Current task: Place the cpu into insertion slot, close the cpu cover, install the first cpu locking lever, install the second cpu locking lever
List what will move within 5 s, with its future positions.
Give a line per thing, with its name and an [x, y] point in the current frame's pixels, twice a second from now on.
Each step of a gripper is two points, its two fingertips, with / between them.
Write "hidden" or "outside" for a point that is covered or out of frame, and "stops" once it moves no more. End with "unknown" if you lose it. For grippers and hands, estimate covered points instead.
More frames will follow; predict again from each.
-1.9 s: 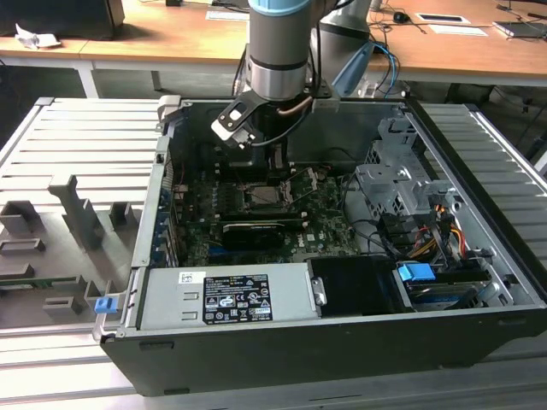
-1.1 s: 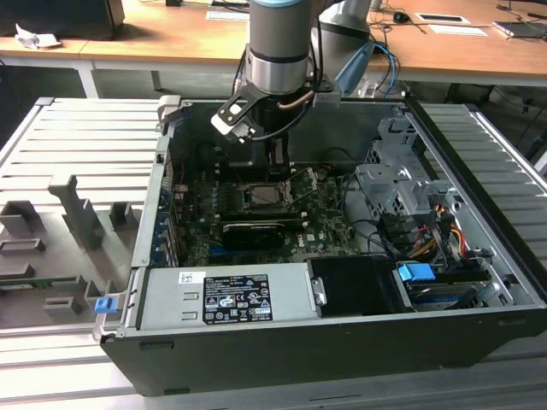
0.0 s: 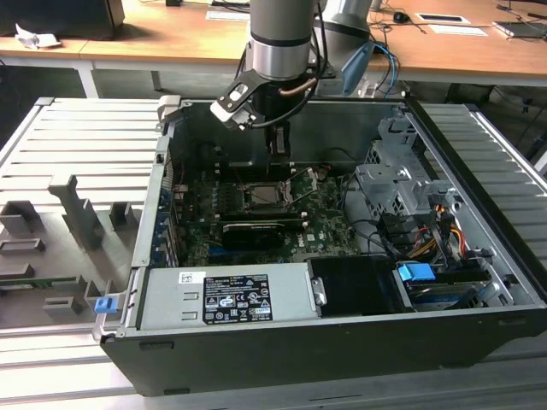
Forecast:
gripper: [274, 175]/[274, 175] [275, 173]/[275, 173] [279, 170]/[279, 170] [286, 164]/[286, 164] [287, 164]/[287, 163] [289, 164]/[289, 163] [294, 164]/[294, 163] [297, 163]/[297, 163] [298, 164]/[298, 163] [300, 168]/[300, 168] [307, 172]/[307, 172]

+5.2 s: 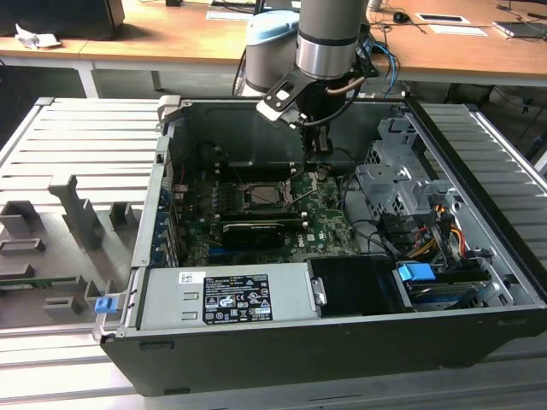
metal cpu socket cover: [300, 186] [300, 186] [300, 186] [299, 186] [296, 184] [293, 183] stops
gripper: [309, 173]/[309, 173] [319, 175]/[319, 175] [324, 177]/[324, 177] [325, 181]/[325, 181] [316, 181]/[315, 181] [309, 181]/[309, 181] [307, 181]/[307, 181] stops

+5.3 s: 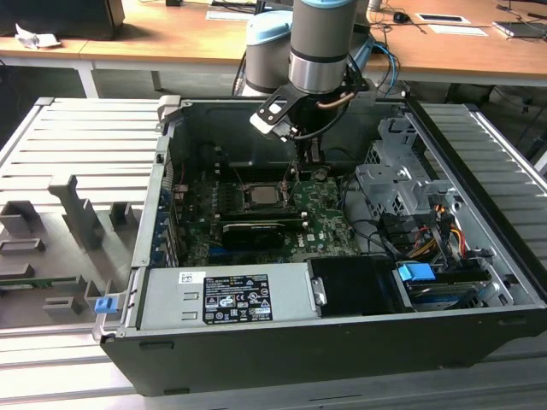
metal cpu socket cover: [289, 181] [289, 181] [288, 181] [288, 181] [287, 181] [284, 183] [278, 187] [272, 191] [266, 195] stops
gripper: [303, 181]/[303, 181] [302, 181]/[302, 181] [302, 181]/[302, 181] [301, 181]/[301, 181] [301, 181]/[301, 181] [299, 182]/[299, 181] [298, 182]/[298, 181] [297, 182]/[297, 181] [294, 182]/[294, 181] [290, 182]/[290, 182] [284, 187]/[284, 187]

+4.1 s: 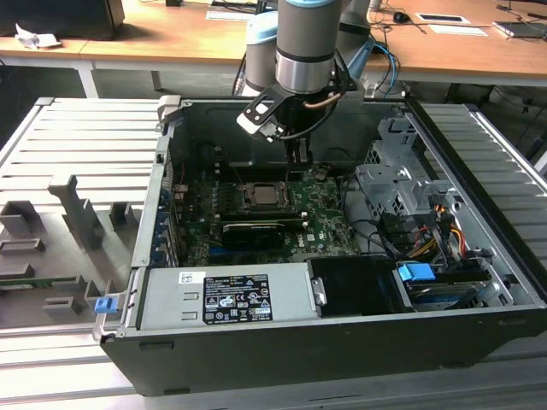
gripper: [293, 182]/[293, 181] [288, 183]/[288, 183] [283, 187]/[283, 187] [271, 192]/[271, 191] [265, 194]/[265, 194] [257, 196]/[257, 196] [257, 197]/[256, 197] [260, 195]/[260, 195] stops

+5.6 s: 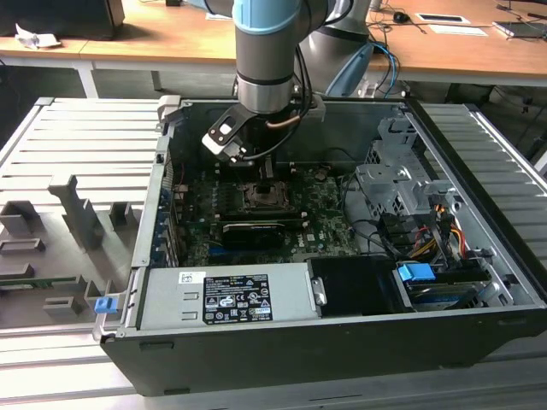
gripper: [263, 194]/[263, 194] [263, 193]/[263, 193] [264, 192]/[263, 192] [264, 191]/[264, 191] [264, 191]/[264, 190] [264, 190]/[264, 190] [264, 189]/[264, 189] [264, 188]/[264, 188] [264, 187]/[264, 187] [264, 186]/[264, 185] [264, 182]/[264, 182]

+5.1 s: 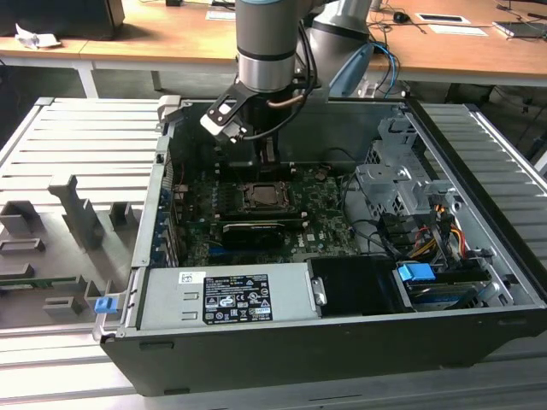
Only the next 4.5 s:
gripper: [264, 181]/[264, 181] [265, 175]/[265, 175] [265, 173]/[265, 172] stops

